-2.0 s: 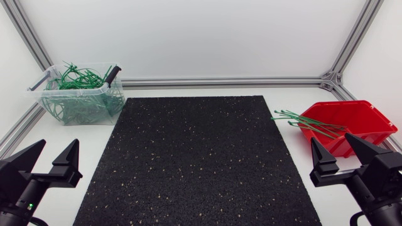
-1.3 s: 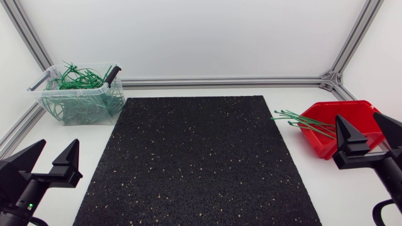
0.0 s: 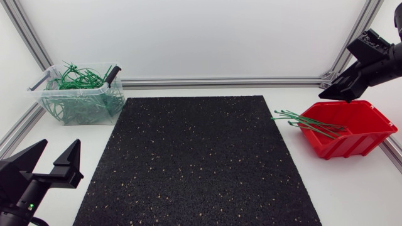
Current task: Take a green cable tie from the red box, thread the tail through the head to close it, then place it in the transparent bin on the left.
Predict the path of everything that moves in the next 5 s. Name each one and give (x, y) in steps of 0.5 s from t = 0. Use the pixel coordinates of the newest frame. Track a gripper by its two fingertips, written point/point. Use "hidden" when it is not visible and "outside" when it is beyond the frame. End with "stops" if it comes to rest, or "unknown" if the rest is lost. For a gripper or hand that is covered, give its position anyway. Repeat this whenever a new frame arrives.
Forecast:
robot's right gripper: (316, 99)/(329, 85) (307, 127)/(311, 112) (300, 132)/(302, 122) (298, 130)/(300, 123) (298, 125)/(299, 121) (302, 117)/(302, 116) (304, 121)/(304, 118) (303, 127)/(305, 117) (298, 127)/(300, 118) (297, 123)/(298, 117) (298, 122)/(298, 121)

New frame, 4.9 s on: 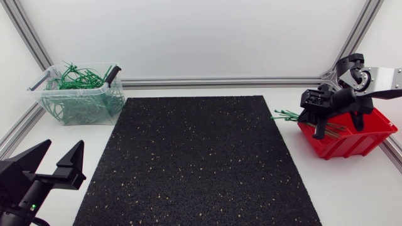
green cable tie: (317, 126) (321, 131) (323, 133) (325, 135) (325, 135) (325, 135) (325, 135) (328, 134) (335, 124) (334, 111) (306, 103)
robot's right gripper: (297, 122)/(298, 121) (305, 115)/(305, 115) (304, 135)/(304, 131) (316, 140)/(317, 124) (308, 150)/(309, 133) (300, 151)/(300, 135) (303, 142)/(303, 133) (306, 136)/(306, 135) (315, 117)/(315, 117) (318, 88)/(318, 88) (284, 69)/(284, 69)

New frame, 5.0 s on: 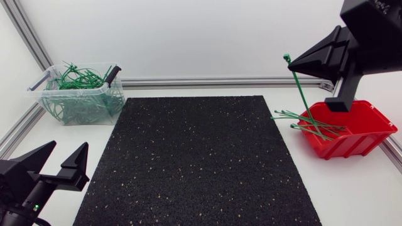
green cable tie: (306, 103) hidden hidden hidden (236, 168) (236, 168) (236, 168) (236, 168) (239, 173) (237, 170) (242, 149)
robot's right gripper: (284, 69)/(284, 69) (230, 117)/(230, 117) (203, 157)/(203, 157) (196, 178)/(199, 163) (216, 162)/(220, 143) (225, 176)/(225, 155) (216, 181)/(215, 165) (219, 179)/(218, 168) (219, 177)/(218, 173) (217, 172)/(217, 171) (222, 145)/(222, 144)

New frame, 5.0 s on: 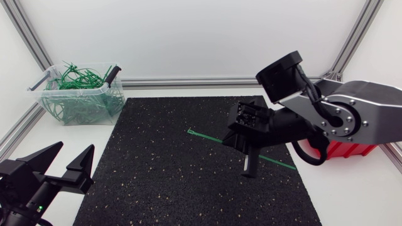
green cable tie: (242, 149) (245, 145) (243, 141) (241, 137) (238, 130) (235, 123) (232, 115) (230, 116) (229, 119) (214, 126) (210, 154)
robot's left gripper: (65, 143)/(98, 147) (88, 143)/(115, 147) (125, 133)/(146, 133) (164, 119)/(183, 115) (192, 112)/(215, 108) (201, 94)/(226, 85) (200, 82)/(219, 73) (202, 77)/(211, 73) (206, 75)/(207, 75) (201, 83)/(201, 83) (203, 102)/(203, 102)
robot's right gripper: (222, 145)/(222, 144) (225, 138)/(225, 138) (222, 137)/(222, 136) (222, 126)/(223, 126) (221, 115)/(222, 114) (223, 102)/(223, 101) (220, 99)/(220, 99) (217, 103)/(218, 102) (215, 105)/(215, 105) (212, 114)/(218, 107) (212, 142)/(221, 123)

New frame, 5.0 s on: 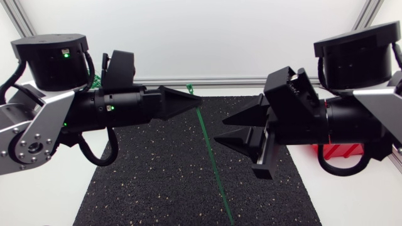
green cable tie: (210, 154) (203, 166) (204, 167) (205, 169) (207, 171) (211, 164) (207, 158) (207, 156) (206, 156) (206, 156) (195, 153)
robot's left gripper: (203, 102)/(203, 102) (205, 121)/(205, 122) (213, 131)/(213, 131) (211, 129)/(211, 129) (208, 124)/(213, 127) (203, 105)/(211, 105) (205, 98)/(212, 97) (208, 98)/(212, 98) (211, 101)/(214, 100) (211, 99)/(212, 99) (195, 93)/(195, 93)
robot's right gripper: (212, 142)/(221, 123) (205, 156)/(212, 133) (201, 148)/(202, 139) (201, 144)/(201, 144) (203, 146)/(203, 146) (208, 135)/(208, 135) (205, 121)/(205, 121) (206, 120)/(206, 120) (205, 120)/(205, 120) (204, 120)/(204, 120) (209, 126)/(211, 121)

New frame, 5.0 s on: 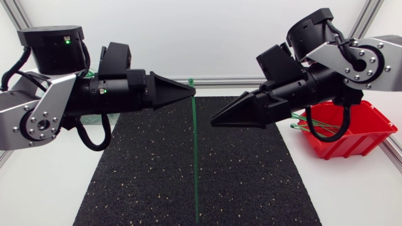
green cable tie: (195, 153) (185, 150) (178, 151) (172, 152) (167, 153) (167, 154) (168, 155) (167, 157) stops
robot's left gripper: (195, 93)/(195, 93) (184, 88)/(184, 88) (175, 85)/(175, 85) (170, 84)/(170, 84) (169, 89)/(169, 89) (170, 88)/(170, 88) (171, 93)/(171, 93) (170, 94)/(170, 94) (171, 96)/(171, 96) stops
robot's right gripper: (209, 126)/(211, 121) (217, 145)/(227, 129) (218, 151)/(228, 122) (210, 128)/(210, 92) (192, 140)/(177, 118) (183, 173)/(163, 169) (175, 199)/(158, 201) (164, 196)/(159, 197) (168, 199)/(165, 200) (168, 198)/(165, 199) (165, 199)/(164, 199)

